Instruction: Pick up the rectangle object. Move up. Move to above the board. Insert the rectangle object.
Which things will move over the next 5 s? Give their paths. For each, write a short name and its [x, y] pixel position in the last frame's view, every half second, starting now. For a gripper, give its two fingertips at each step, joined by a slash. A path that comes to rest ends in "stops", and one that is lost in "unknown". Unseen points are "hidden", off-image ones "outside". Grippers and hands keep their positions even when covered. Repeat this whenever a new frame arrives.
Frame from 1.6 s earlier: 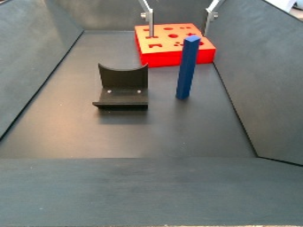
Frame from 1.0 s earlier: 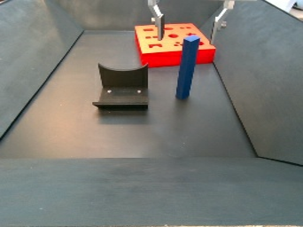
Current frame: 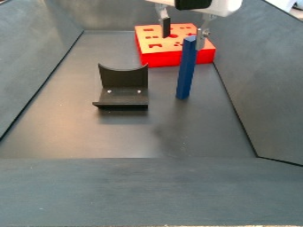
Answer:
blue rectangular peg: [187, 67] [189, 68] [190, 67] [190, 61] [191, 55] [192, 44] [194, 26] [193, 10] [183, 4] hidden hidden
gripper: [167, 37]/[197, 48] [182, 51]/[201, 58] [186, 53]/[200, 58] [185, 53]/[199, 58] [185, 47]/[199, 53] [188, 20]/[204, 25] outside outside outside outside outside

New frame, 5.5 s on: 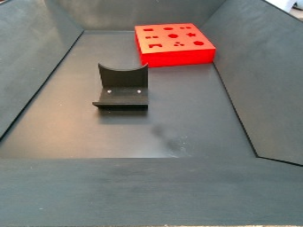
blue rectangular peg: hidden hidden [169, 3] [169, 8] [168, 11] [161, 11] [154, 10] [148, 9] [147, 9] stops

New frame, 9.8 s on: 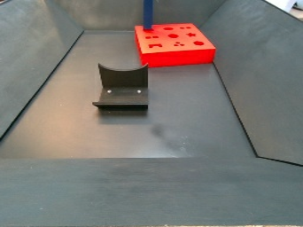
blue rectangular peg: [148, 12] [149, 12] [149, 12] [149, 13] [149, 13] [149, 13] [149, 14] [149, 15] [147, 17] stops
gripper: outside outside outside outside outside outside outside outside/[149, 1] [146, 3]/[148, 7] [146, 5]/[148, 8] [147, 8]/[149, 12]

